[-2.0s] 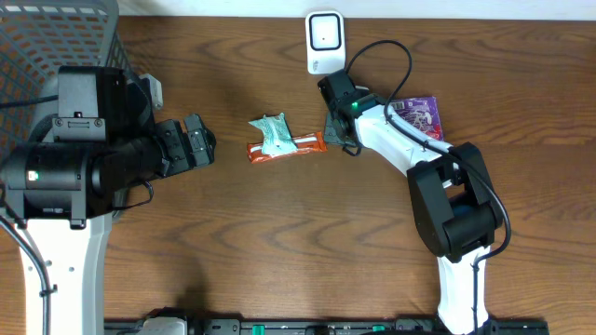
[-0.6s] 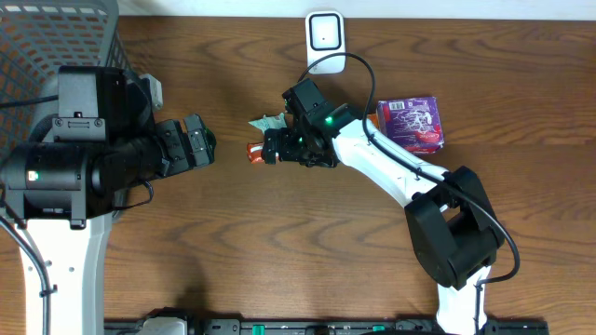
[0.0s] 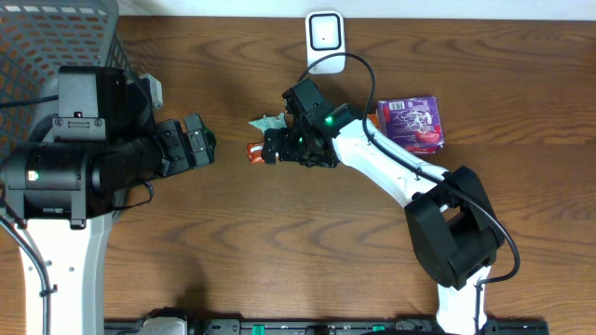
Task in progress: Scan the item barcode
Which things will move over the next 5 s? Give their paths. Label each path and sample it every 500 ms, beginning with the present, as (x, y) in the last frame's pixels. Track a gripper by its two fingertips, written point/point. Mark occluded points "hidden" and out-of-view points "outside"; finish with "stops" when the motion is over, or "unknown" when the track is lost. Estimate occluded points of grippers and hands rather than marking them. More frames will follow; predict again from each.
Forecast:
teal packet: (274, 134) (274, 134) (274, 134) (274, 134) (274, 134) (274, 134) (274, 134) (274, 134) (272, 138) (287, 136) (313, 128)
robot's right gripper: (263, 155)/(302, 158) (263, 155)/(302, 158) (265, 154)/(304, 157) (266, 154)/(305, 157) (268, 153)/(308, 156) (281, 152)/(322, 159) (290, 133)/(324, 153) (271, 132)/(301, 142) (271, 145)/(276, 145) (288, 139)/(289, 139) (338, 127)/(340, 127)

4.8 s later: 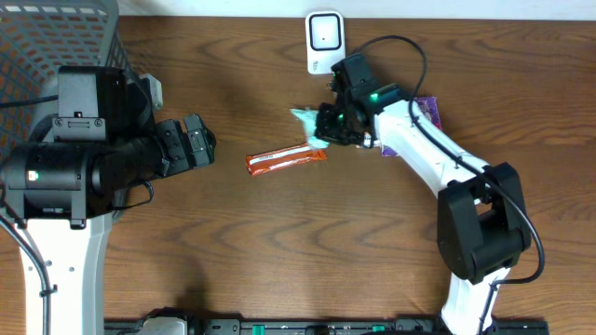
red-orange snack bar: (286, 159) (286, 159) (286, 159) (286, 159) (286, 159) (286, 159) (279, 149) (263, 148) (259, 156) (264, 159) (264, 159)
teal packet: (313, 128) hidden hidden hidden (339, 128) stops
robot's right gripper: (321, 134)/(322, 134) (327, 121)/(354, 127) (294, 133)/(329, 139) (260, 156)/(299, 161) (268, 153)/(304, 168) (269, 161)/(297, 176) (268, 153)/(273, 156) (261, 153)/(261, 153) (271, 165)/(279, 164) (258, 151)/(282, 157) (255, 157)/(270, 160)

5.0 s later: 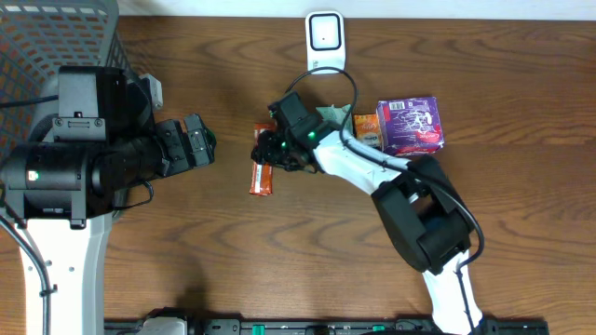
red-orange snack bar: (264, 159) (261, 153) (265, 146) (278, 138) (291, 130) (314, 123) (316, 122) (313, 125) stops
robot's right gripper: (255, 157)/(270, 160) (260, 155)/(260, 155) (273, 133)/(273, 133) (286, 127)/(286, 127) (295, 123)/(295, 123) (313, 120)/(313, 120) (311, 114)/(311, 114) (301, 118)/(305, 117) (294, 120)/(313, 117) (360, 96)/(398, 109) (429, 103)/(466, 120)

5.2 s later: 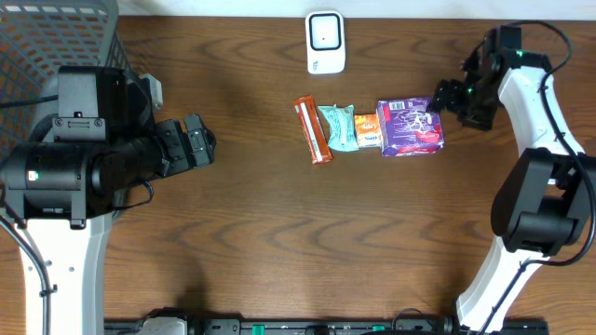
purple and pink package: (411, 126) (410, 128) (411, 120) (412, 111) (396, 113) (384, 126) (384, 125) (381, 113) (361, 82) (341, 50) (380, 54)
robot's right gripper: (427, 109)/(458, 121) (424, 132)/(426, 133) (454, 109)/(454, 109) (438, 107)/(438, 107) (360, 102)/(400, 98) (411, 88)/(446, 97) (388, 132)/(397, 137) (406, 95)/(406, 95) (362, 32)/(362, 33) (335, 39)/(336, 40) (396, 30)/(397, 30)

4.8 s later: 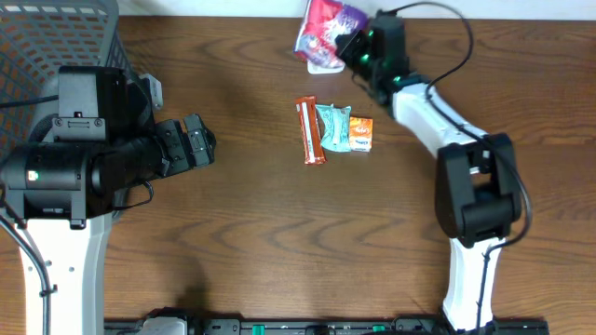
small orange box: (360, 134) (360, 134) (360, 134) (360, 134) (360, 134) (360, 134) (360, 134) (359, 130) (361, 123) (365, 94) (369, 67)
purple and pink package: (329, 32) (458, 87) (564, 136) (579, 153) stops
robot's right gripper: (343, 38)/(344, 39) (527, 52)/(528, 53) (587, 109)/outside (533, 58)/(554, 97) (394, 93)/(419, 108) (364, 124)/(377, 131) (357, 135)/(363, 138) (376, 121)/(376, 122) (375, 122)/(375, 122) (361, 104)/(361, 105) (363, 26)/(363, 26)

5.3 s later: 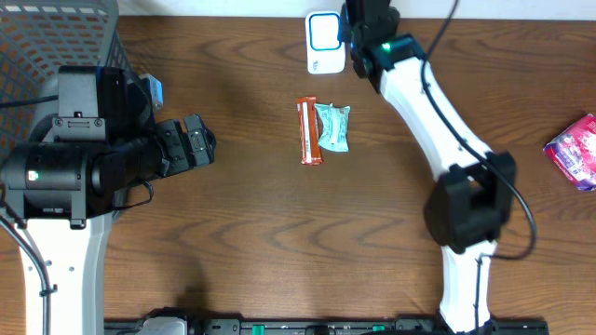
red-orange snack bar: (309, 130) (309, 130) (309, 130) (309, 130) (309, 130) (309, 130) (309, 130) (306, 131) (300, 133) (295, 135) (295, 135)
teal packet: (332, 128) (332, 128) (332, 128) (332, 128) (332, 128) (332, 128) (332, 128) (330, 130) (325, 136) (321, 140) (321, 140)
small orange box: hidden hidden hidden hidden (530, 100) (536, 105) (541, 110) stops
robot's right gripper: (364, 11)/(364, 11) (345, 22)/(345, 22) (337, 32)/(337, 32) (406, 39)/(406, 39) (531, 82)/(570, 94) (491, 73)/(528, 97) (379, 84)/(413, 99) (335, 118)/(358, 126) (324, 132)/(332, 134) (340, 122)/(340, 122) (326, 123)/(348, 122)

